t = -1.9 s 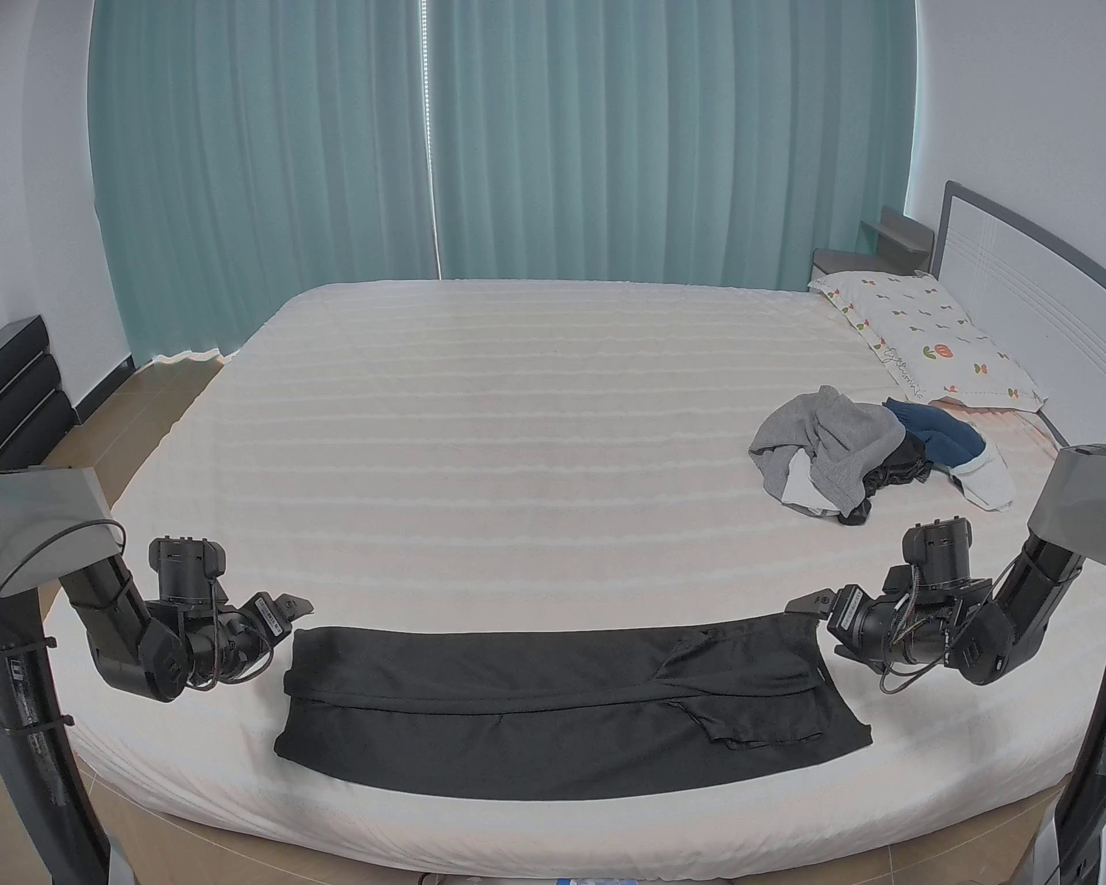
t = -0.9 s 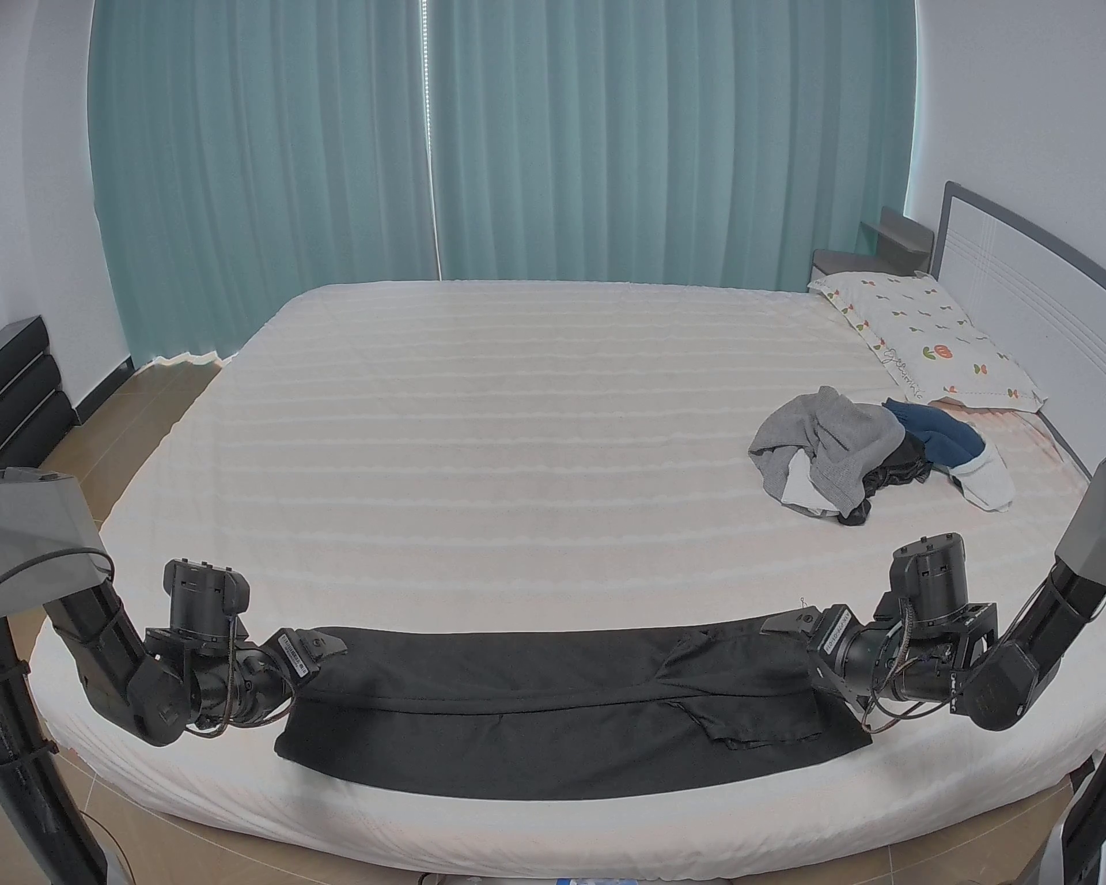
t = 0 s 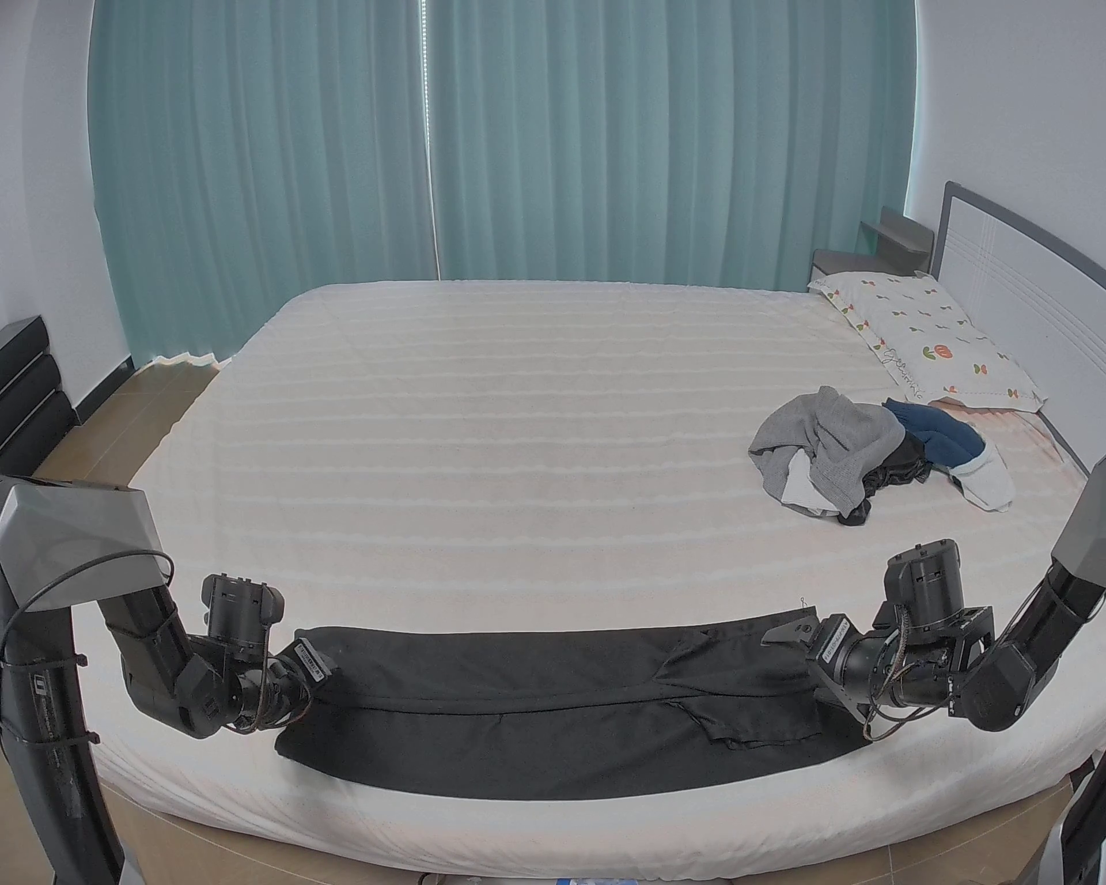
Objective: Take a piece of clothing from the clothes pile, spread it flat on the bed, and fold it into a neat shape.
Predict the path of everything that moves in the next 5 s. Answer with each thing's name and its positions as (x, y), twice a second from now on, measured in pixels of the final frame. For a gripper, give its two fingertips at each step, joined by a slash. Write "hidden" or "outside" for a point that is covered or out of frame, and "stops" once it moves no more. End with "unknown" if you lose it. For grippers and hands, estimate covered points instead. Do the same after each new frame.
black trousers: (572, 709) (572, 709) (572, 709) (572, 709) (572, 709) (572, 708) (572, 707) (572, 707) (572, 706) (570, 689) (568, 681)
robot's left gripper: (295, 697)/(334, 667) (305, 670)/(309, 667) (298, 679)/(316, 665) (289, 679)/(328, 647) (303, 664)/(306, 661) (296, 633)/(299, 630) (295, 624)/(298, 621) (296, 624)/(299, 621) (293, 621)/(296, 618) (295, 592)/(298, 589) (284, 538)/(287, 535)
robot's right gripper: (769, 630)/(817, 684) (763, 652)/(814, 708) (751, 652)/(802, 706) (750, 652)/(802, 706) (753, 650)/(804, 705) (758, 641)/(808, 697) (753, 634)/(800, 692) (779, 665)/(782, 669) (784, 660)/(786, 663) (804, 586)/(806, 590) (807, 531)/(810, 535)

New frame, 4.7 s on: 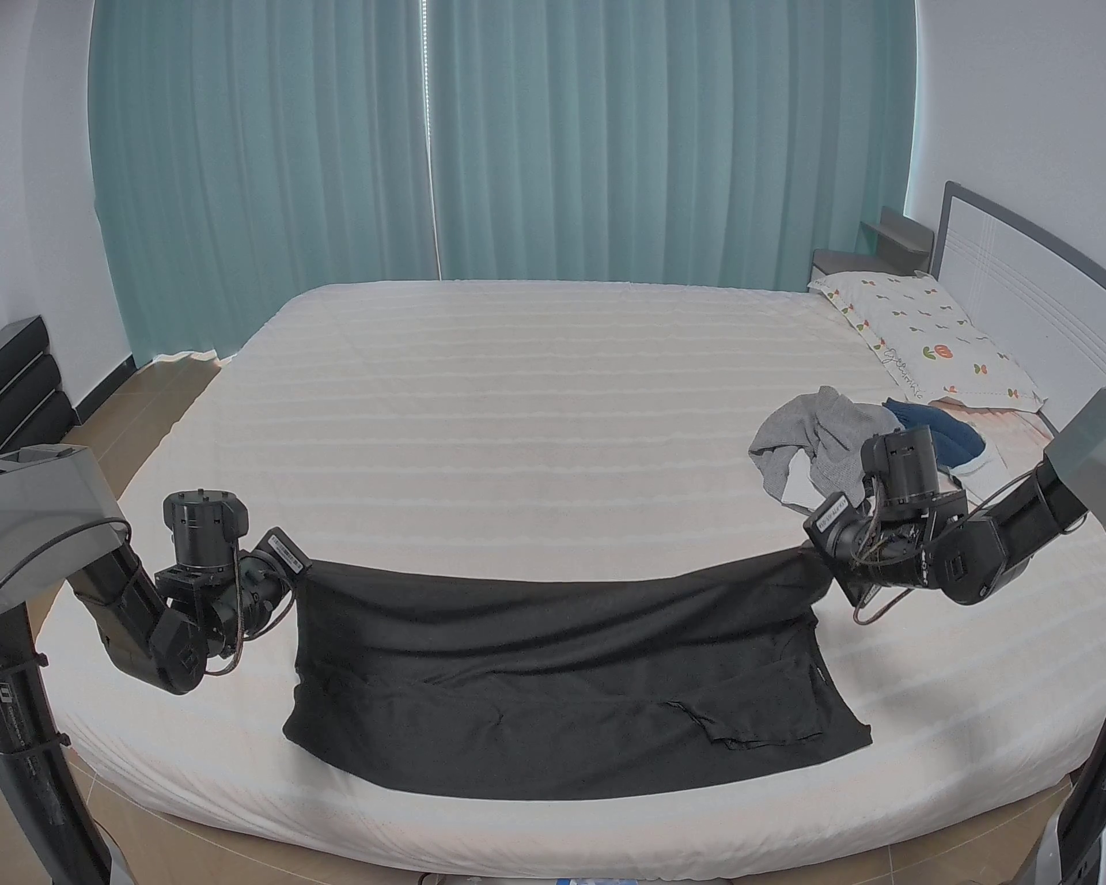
black trousers: (569, 678) (567, 683) (569, 693) (572, 703) stops
robot's left gripper: (293, 563)/(296, 560) (281, 562)/(284, 558) (289, 648)/(293, 645) (287, 682)/(302, 675) (254, 671)/(312, 638) (279, 643)/(321, 590) (287, 659)/(328, 606) stops
robot's right gripper: (806, 540)/(808, 543) (809, 569)/(812, 572) (801, 637)/(804, 639) (790, 651)/(805, 662) (793, 589)/(844, 641) (775, 579)/(826, 629) (755, 612)/(805, 653) (784, 636)/(786, 638) (792, 591)/(794, 593) (795, 624)/(798, 626) (748, 562)/(804, 592)

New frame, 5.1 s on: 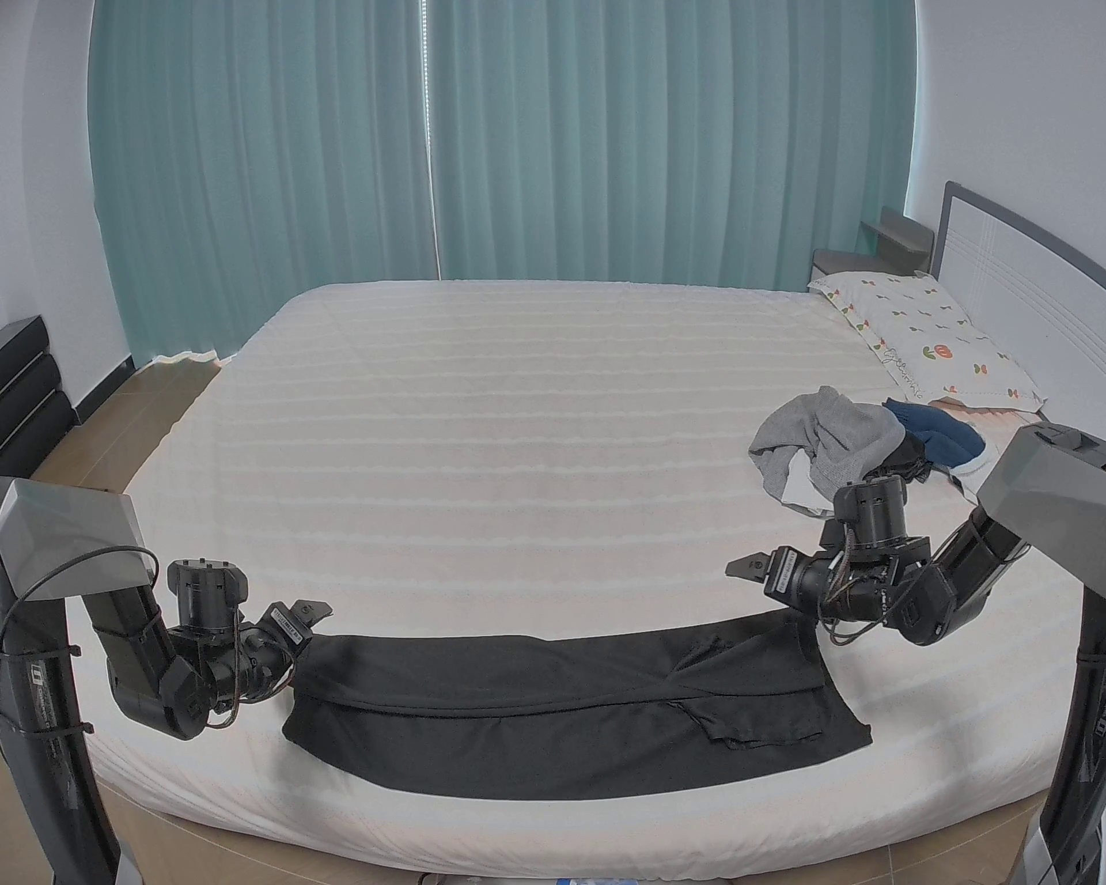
robot's right gripper: (732, 561)/(790, 590) (670, 605)/(737, 613) (683, 621)/(711, 622) (697, 616)/(700, 616) (673, 622)/(737, 618) (704, 630)/(708, 630) (691, 605)/(695, 605) (674, 609)/(690, 607) (696, 585)/(764, 597) (738, 607)/(800, 622) (765, 608)/(774, 610)

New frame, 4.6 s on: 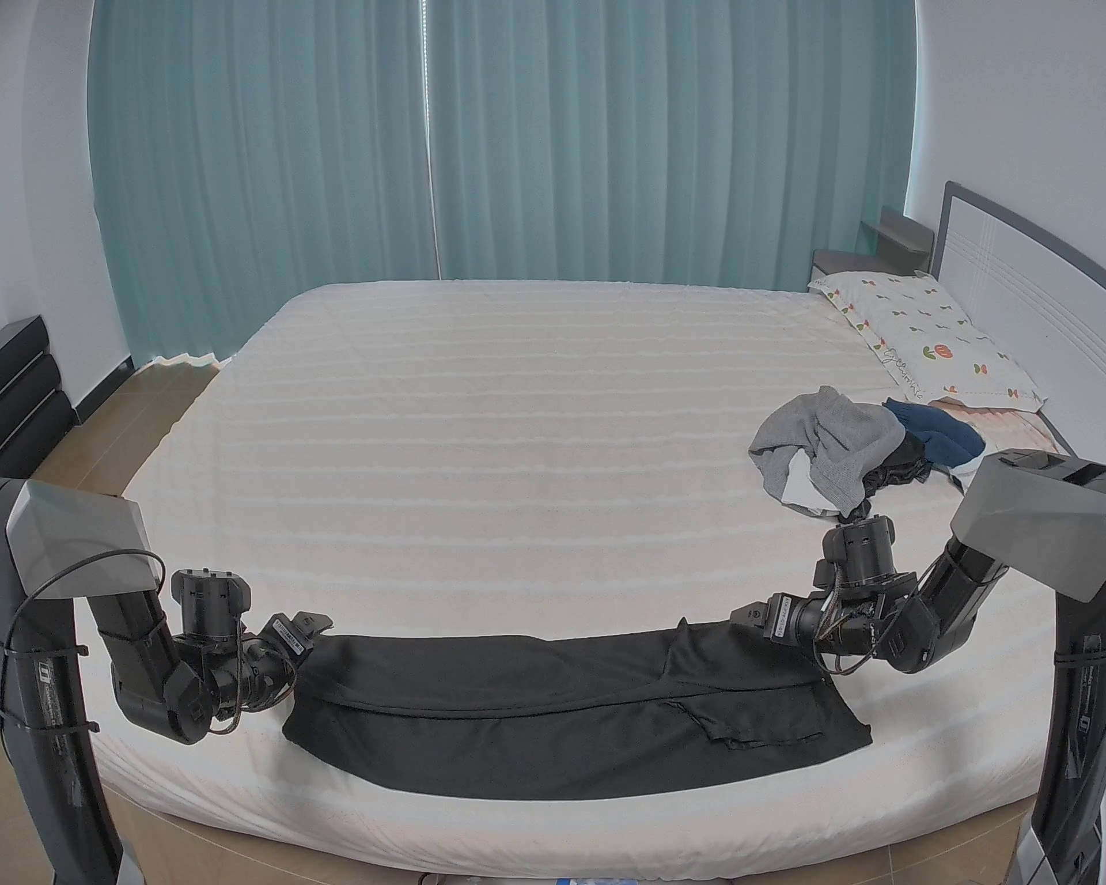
robot's left gripper: (286, 675)/(327, 624) (286, 675)/(327, 624) (286, 675)/(328, 624) (285, 694)/(334, 652) (283, 718)/(335, 697) (278, 701)/(327, 692) (298, 730)/(314, 729) (289, 750)/(292, 750) (275, 759)/(278, 760) (268, 764)/(287, 766) (267, 716)/(303, 680)
robot's right gripper: (737, 608)/(798, 623) (771, 607)/(774, 609) (771, 601)/(783, 605) (780, 602)/(826, 646) (794, 618)/(826, 671) (789, 648)/(820, 699) (787, 659)/(818, 709) stops

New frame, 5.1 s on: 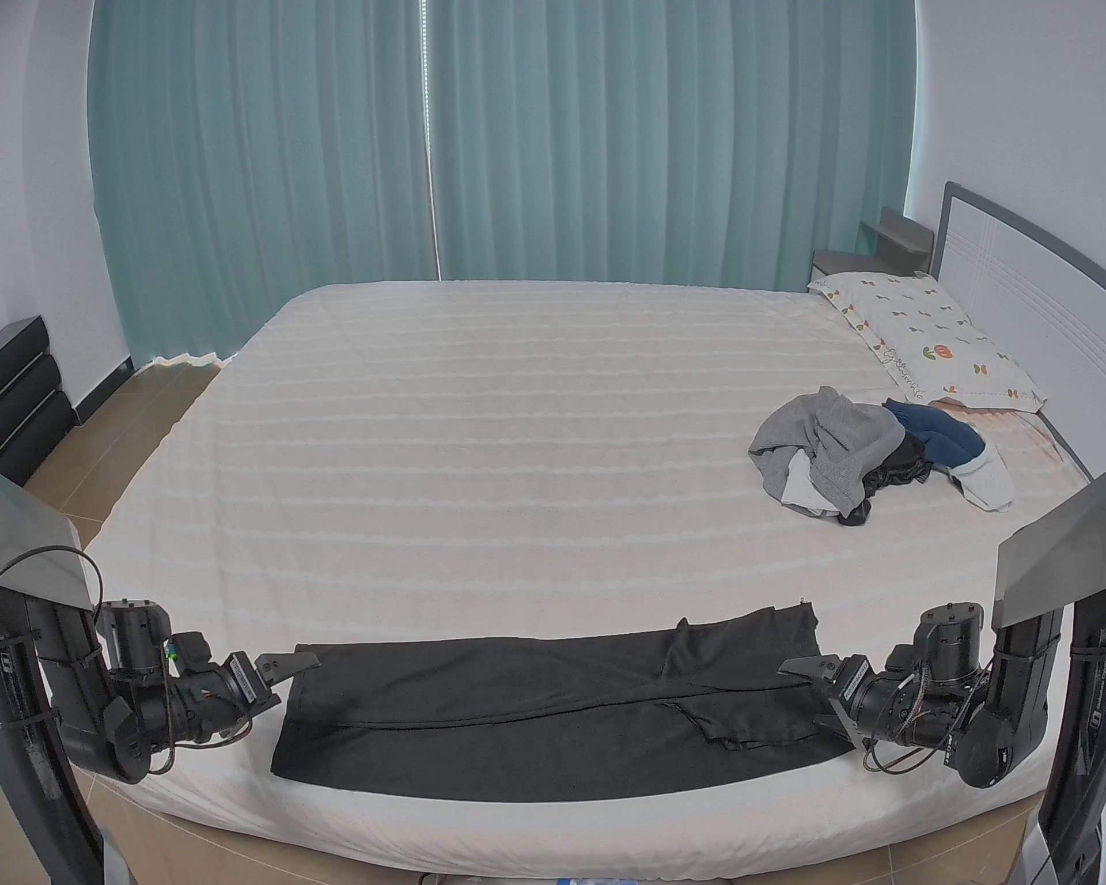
black trousers: (569, 714) (569, 714) (569, 714) (569, 712) (569, 702) (569, 691) (571, 687) (569, 686) (545, 683) (509, 682) (489, 691)
robot's left gripper: (277, 700)/(314, 663) (280, 682)/(335, 659) (289, 705)/(347, 688) (316, 700)/(321, 698) (311, 695)/(315, 694) (312, 684)/(316, 682) (325, 657)/(328, 654) (360, 654)/(364, 652) (418, 641)/(423, 639) (524, 631)/(530, 629) (557, 647)/(582, 639)
robot's right gripper: (786, 660)/(818, 710) (786, 660)/(818, 710) (786, 661)/(818, 711) (786, 660)/(818, 710) (791, 650)/(820, 701) (804, 640)/(831, 693) (813, 621)/(833, 681) stops

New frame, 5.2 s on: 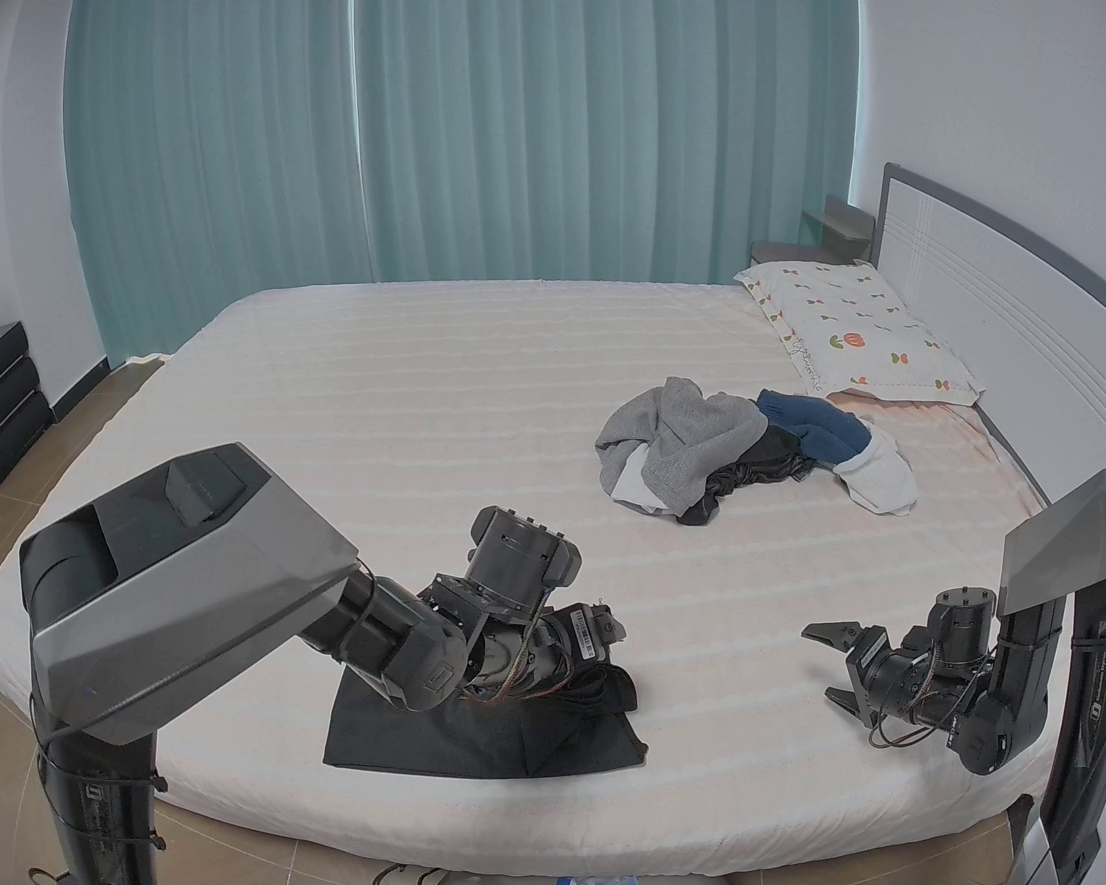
black trousers: (486, 697) (486, 697) (504, 697) (547, 697) (626, 697) (671, 701) (681, 703) stops
robot's left gripper: (533, 660)/(613, 633) (463, 674)/(539, 631) (377, 680)/(421, 615) (344, 686)/(380, 620) stops
robot's right gripper: (809, 624)/(830, 683) (807, 627)/(828, 685) (806, 629)/(828, 687) (798, 631)/(823, 686) (773, 627)/(806, 678) (767, 626)/(804, 673) (762, 628)/(801, 673) (800, 629)/(802, 632) (812, 618)/(814, 621) (804, 588)/(836, 639) (692, 660)/(746, 696)

